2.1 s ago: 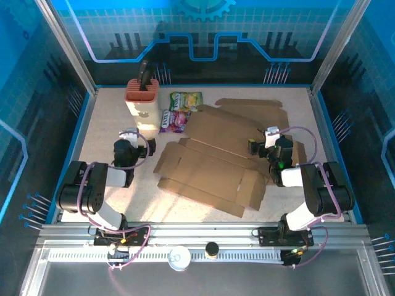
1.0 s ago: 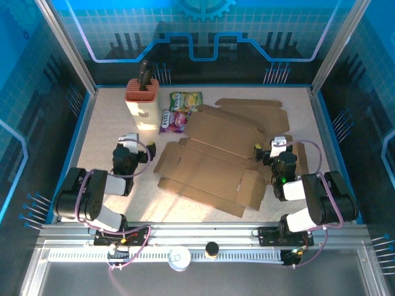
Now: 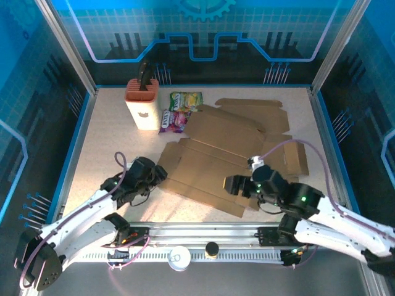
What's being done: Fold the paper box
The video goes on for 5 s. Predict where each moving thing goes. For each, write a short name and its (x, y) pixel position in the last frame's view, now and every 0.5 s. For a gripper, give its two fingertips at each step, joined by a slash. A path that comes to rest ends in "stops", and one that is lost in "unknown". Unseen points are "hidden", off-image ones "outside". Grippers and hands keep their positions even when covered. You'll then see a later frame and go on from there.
brown cardboard box: (213, 160) (213, 160) (213, 160) (213, 160) (215, 156) (217, 149) (219, 145) (223, 142) (225, 140) (224, 136) (223, 129)
robot's left gripper: (152, 183)/(163, 174) (158, 184)/(165, 174) (161, 179)/(167, 171) (162, 175)/(165, 170) (164, 167)/(164, 167) (168, 160)/(168, 159) (171, 160)/(171, 160) (178, 160)/(178, 160) (181, 161)/(181, 161) (182, 161)/(182, 161) (180, 161)/(187, 152)
robot's right gripper: (227, 180)/(241, 182) (213, 186)/(229, 188) (212, 186)/(228, 189) (210, 188)/(225, 191) (210, 192)/(223, 200) (202, 191)/(210, 206) (210, 173)/(212, 184) (223, 167)/(224, 172) (228, 165)/(229, 172) (229, 166)/(230, 170) (230, 158)/(230, 158)

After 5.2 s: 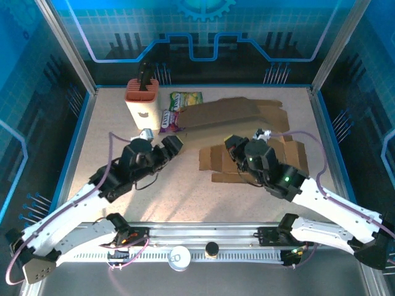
brown cardboard box: (222, 125) (207, 134) (192, 142) (177, 151) (166, 158) (171, 163) (178, 160) (177, 159) (179, 157) (184, 154) (191, 149)
flat brown cardboard box blank: (254, 141) (254, 141) (254, 141) (254, 141) (254, 141) (255, 141) (260, 141) stops
robot's left gripper: (169, 154)/(181, 142) (129, 150)/(145, 139) (97, 156)/(115, 143) (94, 160)/(115, 148) (101, 161)/(122, 150) (113, 163)/(134, 154) (111, 166)/(130, 154) (105, 171)/(115, 159) (110, 168)/(115, 160) (124, 160)/(132, 154) (133, 159)/(142, 155)
robot's right gripper: (228, 139)/(228, 139) (218, 106)/(218, 106) (196, 110)/(196, 110) (160, 130)/(160, 130) (151, 132)/(151, 132) (163, 136)/(163, 136) (175, 133)/(175, 133) (173, 133)/(173, 133) (173, 131)/(173, 131) (175, 126)/(175, 126) (178, 120)/(178, 120)

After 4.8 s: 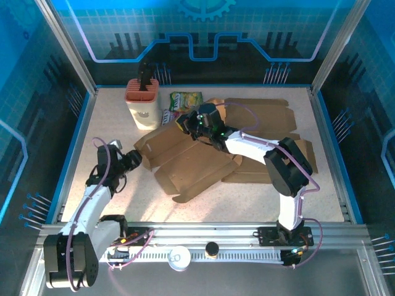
brown cardboard box: (188, 152) (192, 148) (192, 148) (193, 149) (194, 149) (195, 150) (196, 150) (196, 150) stops
robot's left gripper: (130, 160)/(138, 155) (146, 158)/(155, 156) (149, 158)/(159, 157) (153, 158)/(165, 158) (155, 161)/(165, 161) (154, 156)/(164, 156) (155, 155)/(165, 155) (156, 154)/(164, 154) (158, 151)/(161, 150) stops
robot's right gripper: (176, 122)/(176, 122) (177, 121)/(177, 121) (179, 122)/(179, 122) (180, 122)/(180, 122) (181, 124)/(181, 124) (182, 125)/(182, 125) (183, 127)/(183, 127) (184, 128)/(184, 128) (186, 126)/(186, 126) stops

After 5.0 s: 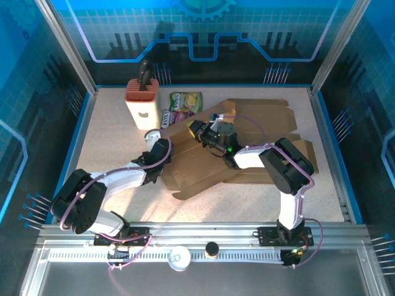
brown cardboard box: (199, 149) (202, 151) (206, 143) (211, 134) (211, 133) (211, 133) (211, 133) (211, 132) (211, 130) stops
robot's left gripper: (159, 149)/(159, 149) (161, 145)/(162, 144) (162, 133)/(162, 132) (170, 125)/(170, 125) (167, 125)/(168, 125) (166, 128)/(167, 128) (166, 129)/(167, 129) (166, 129)/(166, 129) (167, 126)/(167, 125) (172, 127)/(173, 127) (172, 128)/(172, 127)
robot's right gripper: (188, 125)/(188, 126) (200, 121)/(205, 131) (254, 100)/(261, 108) (271, 98)/(275, 101) (247, 115)/(253, 124) (221, 88)/(231, 102) (227, 76)/(234, 86) (230, 88)/(238, 96) (275, 74)/(281, 77) (255, 77)/(257, 79) (237, 86)/(238, 86)

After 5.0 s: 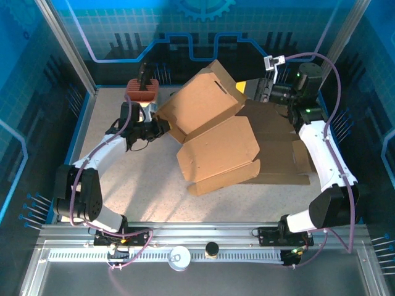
robot's right gripper: (237, 86)/(239, 86) (254, 88)/(258, 90) (250, 96)/(252, 104) (238, 94)/(239, 103) (234, 94)/(236, 102) (267, 78)/(267, 80) (237, 76)/(240, 76) (228, 83)/(232, 82) (218, 92)/(225, 88) (230, 84)/(238, 80) (244, 77)/(252, 76)

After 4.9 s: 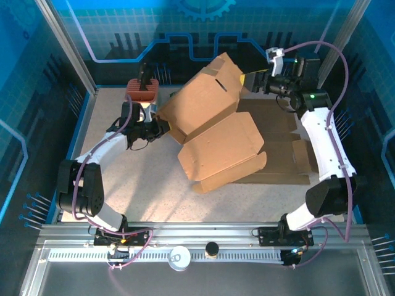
robot's right gripper: (241, 78)/(249, 76) (256, 65)/(262, 66) (228, 77)/(233, 77) (229, 80)/(236, 78) (227, 79)/(234, 77) (218, 85)/(225, 82) (213, 90)/(221, 84) (219, 85)/(222, 83) (221, 82)/(224, 79) (228, 79)/(229, 79) (230, 79)/(230, 79)

